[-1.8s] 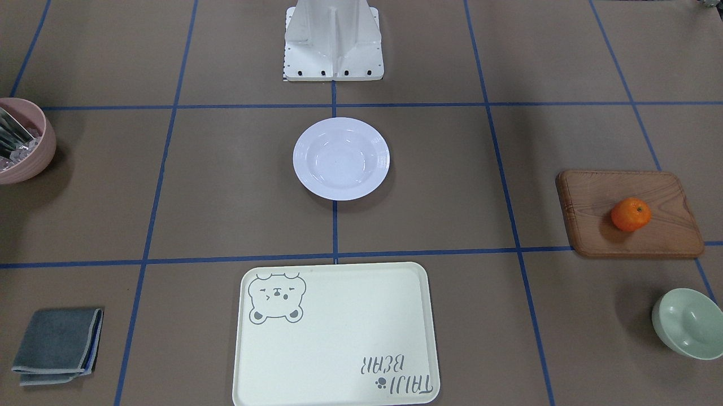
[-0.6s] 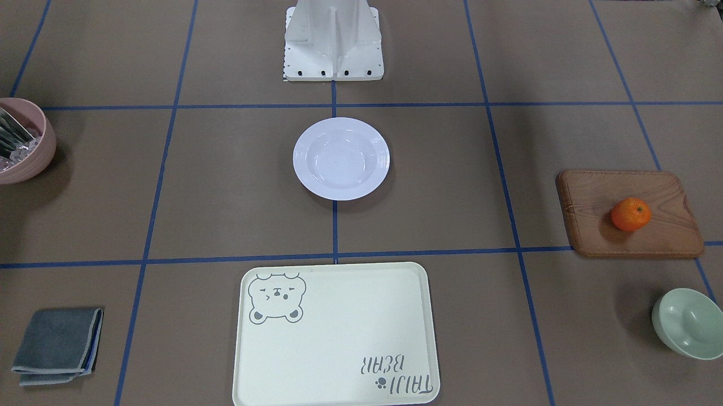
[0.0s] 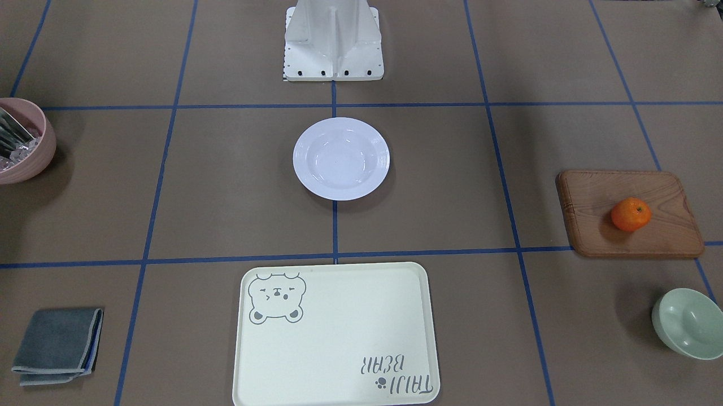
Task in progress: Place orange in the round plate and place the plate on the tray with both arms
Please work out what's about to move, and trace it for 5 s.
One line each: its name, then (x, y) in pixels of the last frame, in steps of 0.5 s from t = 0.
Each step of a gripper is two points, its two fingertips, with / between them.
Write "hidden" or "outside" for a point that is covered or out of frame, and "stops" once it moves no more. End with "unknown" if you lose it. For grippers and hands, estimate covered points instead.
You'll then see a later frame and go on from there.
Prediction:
orange: (630, 214) (630, 214) (630, 214) (630, 214) (630, 214) (630, 214) (630, 214) (630, 214) (629, 214) (627, 213) (597, 210)
robot's left gripper: outside outside outside/(716, 166) (705, 186)/(665, 186) (683, 211)/(644, 209) (664, 219)/(624, 217) (662, 218)/(623, 217) (654, 220)/(616, 217) (651, 219)/(613, 216) (643, 220)/(614, 217) (630, 216)/(601, 214)

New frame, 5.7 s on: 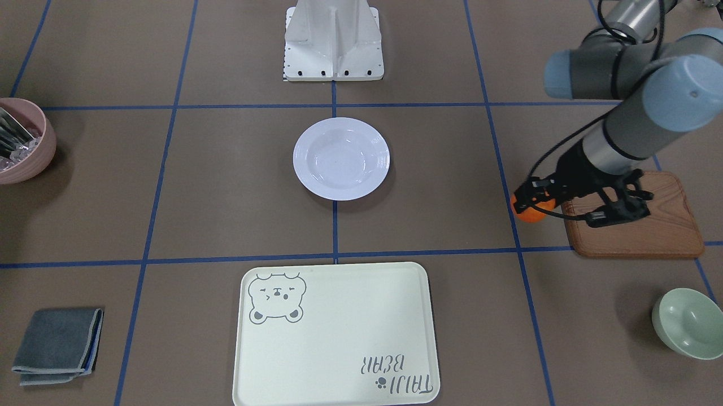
orange: (532, 204) (459, 186) (387, 169) (349, 159) stops
robot's left gripper: (522, 197)/(491, 202) (415, 165)/(386, 172) (373, 163)/(345, 169) (367, 158)/(339, 164) (385, 154)/(347, 159) (453, 182)/(410, 184) (505, 199)/(460, 199) (596, 214)/(548, 214) (666, 225)/(615, 226) (701, 229)/(649, 232) (713, 230)/(661, 234)
robot's right gripper: outside outside outside outside outside outside outside (72, 155)/(36, 174) (193, 177)/(151, 189) (272, 181)/(240, 189) (285, 179)/(259, 188)

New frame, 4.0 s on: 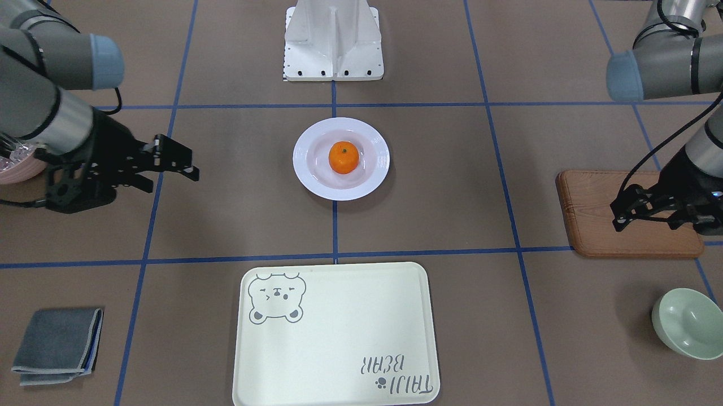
robot's left gripper: (667, 226)/(616, 226) (701, 229)/(649, 232) (713, 230)/(661, 234) stops
robot's right gripper: (196, 178)/(154, 189) (273, 181)/(241, 189) (285, 179)/(259, 188) (297, 173)/(275, 182) (308, 160)/(288, 172) (311, 156)/(291, 167) (316, 157)/(295, 168) (319, 155)/(299, 166) (328, 153)/(307, 164) (332, 154)/(311, 164) (337, 157)/(324, 163)

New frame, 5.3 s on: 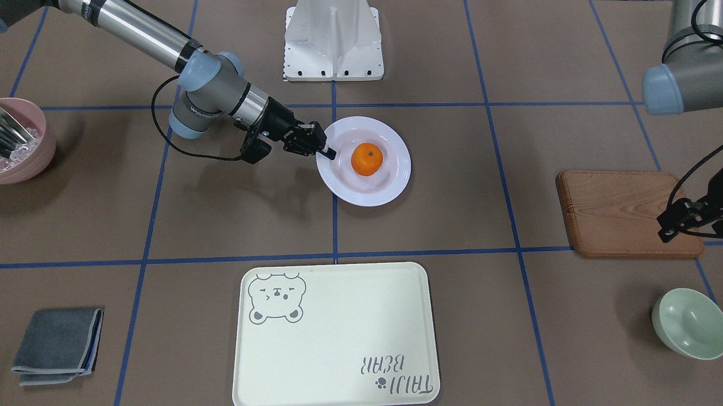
orange: (366, 159) (377, 176) (388, 194) (378, 284) (363, 329) (349, 344) (345, 340) stops
white round plate: (363, 160) (371, 171) (380, 183) (373, 268) (360, 312) (347, 327) stops
robot's left gripper: (716, 232)/(665, 238) (717, 231)/(667, 237) (722, 232)/(671, 239) (722, 233)/(671, 240) (722, 234)/(671, 240) (722, 234)/(671, 240) (722, 234)/(671, 240) (722, 233)/(671, 239) (721, 226)/(670, 229) outside/(706, 195) outside
robot's right gripper: (336, 159)/(333, 161) (346, 155)/(344, 156) (350, 181)/(348, 182) (344, 255)/(342, 255) (329, 299)/(327, 297) (322, 303)/(320, 300) (292, 290)/(271, 279) (205, 255)/(167, 242) (32, 211)/outside outside outside

